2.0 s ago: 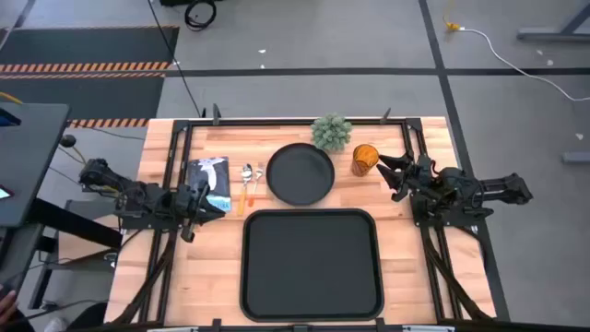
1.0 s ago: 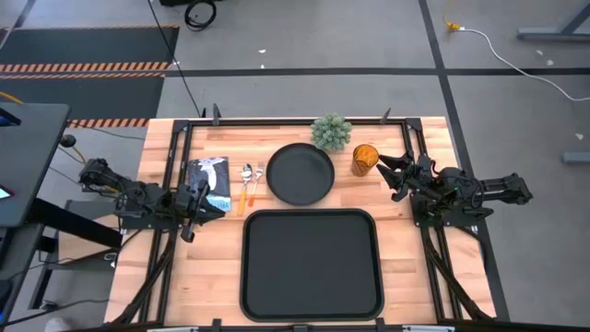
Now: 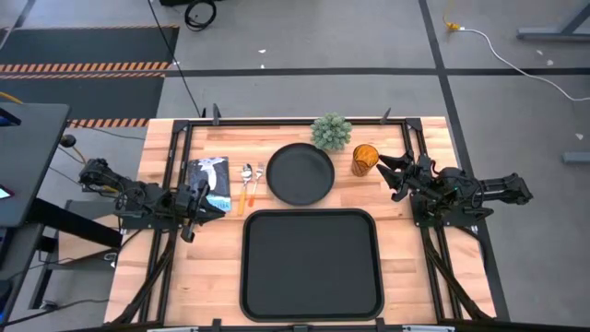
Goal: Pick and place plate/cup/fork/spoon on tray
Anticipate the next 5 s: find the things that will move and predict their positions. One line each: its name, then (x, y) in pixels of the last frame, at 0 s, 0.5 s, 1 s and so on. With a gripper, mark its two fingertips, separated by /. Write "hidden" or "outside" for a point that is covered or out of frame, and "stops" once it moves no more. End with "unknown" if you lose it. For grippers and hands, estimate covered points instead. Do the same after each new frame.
robot's left gripper: (225, 213)/(224, 215) (224, 212)/(223, 214) (223, 210)/(222, 212) (224, 198)/(223, 200) (219, 173)/(220, 178) (220, 176)/(221, 184) (219, 176)/(220, 184) (216, 169)/(217, 177) stops
robot's right gripper: (377, 165)/(379, 156) (377, 165)/(379, 156) (379, 162)/(381, 154) (375, 170)/(376, 162) (369, 164)/(373, 157) (363, 162)/(369, 155) (357, 167)/(364, 157) (357, 169)/(362, 160) (360, 172)/(364, 163) (365, 173)/(367, 169) (368, 173)/(368, 173)

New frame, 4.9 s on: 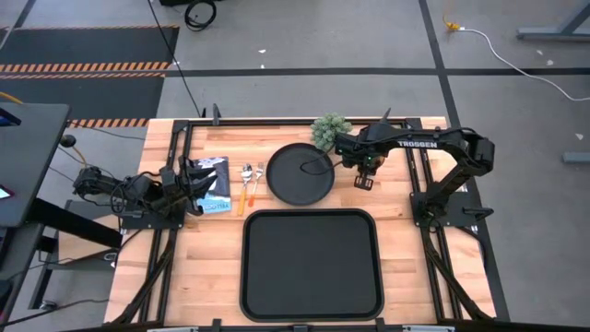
amber cup: (366, 161) (367, 170) (356, 207) (355, 223) (356, 224) (358, 223) (362, 222) stops
robot's left gripper: (215, 168)/(216, 175) (215, 168)/(216, 175) (215, 168)/(216, 175) (215, 168)/(216, 174) (215, 169)/(216, 175) (222, 176)/(222, 182) (233, 181)/(234, 187) (243, 189)/(245, 194) (253, 191)/(256, 196) (263, 193)/(265, 200) (268, 190)/(268, 197)
robot's right gripper: (368, 171)/(368, 171) (366, 185)/(366, 184) (360, 215)/(360, 215) (361, 237)/(361, 236) (358, 236)/(359, 232) (357, 236)/(359, 227) (338, 211)/(340, 202) (342, 198)/(344, 189) (347, 188)/(349, 180) stops

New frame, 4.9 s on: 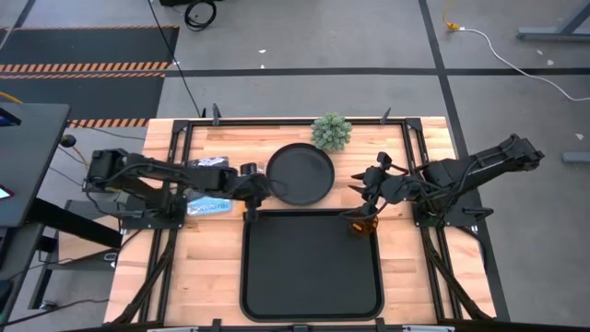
round black plate: (301, 174) (301, 174) (301, 174) (296, 170) (295, 180) (296, 210) (298, 245) (308, 264) (315, 269) (318, 271) (323, 271)
robot's left gripper: (266, 191)/(266, 198) (276, 188)/(273, 194) (276, 189)/(273, 194) (274, 191)/(273, 192) (273, 195)/(273, 196) (267, 226)/(266, 227) (260, 252)/(259, 252) (272, 264)/(271, 264) (279, 268)/(278, 268) (282, 271)/(281, 272) (288, 262)/(287, 262)

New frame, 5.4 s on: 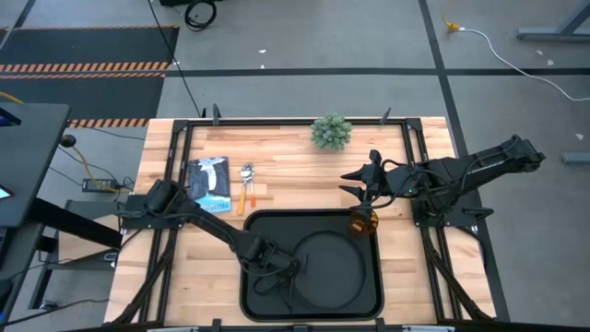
robot's left gripper: (292, 262)/(291, 262) (295, 264)/(294, 264) (300, 264)/(293, 264) (306, 261)/(298, 262) (311, 257)/(304, 259) (305, 231)/(300, 237) (266, 189)/(267, 197) (255, 174)/(258, 180) (254, 173)/(257, 179) (255, 179)/(260, 183) (254, 184)/(260, 187)
robot's right gripper: (340, 187)/(342, 178) (340, 187)/(342, 178) (340, 187)/(342, 178) (340, 187)/(342, 178) (340, 187)/(342, 178) (340, 186)/(342, 178) (340, 175)/(343, 166) (347, 147)/(353, 139) (336, 148)/(340, 141) (333, 158)/(336, 151) (337, 173)/(340, 166)

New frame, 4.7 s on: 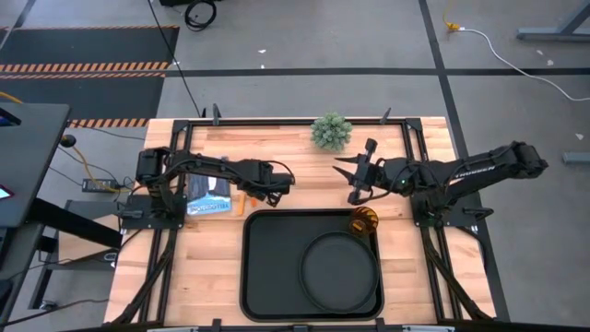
robot's right gripper: (333, 166)/(335, 159) (339, 178)/(341, 171) (341, 185)/(342, 178) (341, 187)/(342, 180) (341, 191)/(342, 185) stops

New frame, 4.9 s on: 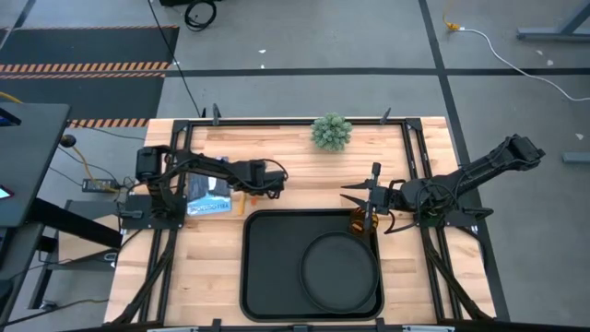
orange-handled fork: (256, 184) (264, 176) (279, 196) (282, 225) (285, 254) (286, 262) stops
robot's left gripper: (260, 187)/(260, 187) (268, 181)/(268, 181) (286, 198)/(286, 198) (284, 233)/(285, 233) (285, 256)/(286, 256) (287, 264)/(288, 264) (286, 270)/(287, 270) (288, 268)/(289, 268) (286, 267)/(290, 268) (280, 264)/(287, 265) (263, 237)/(270, 239)

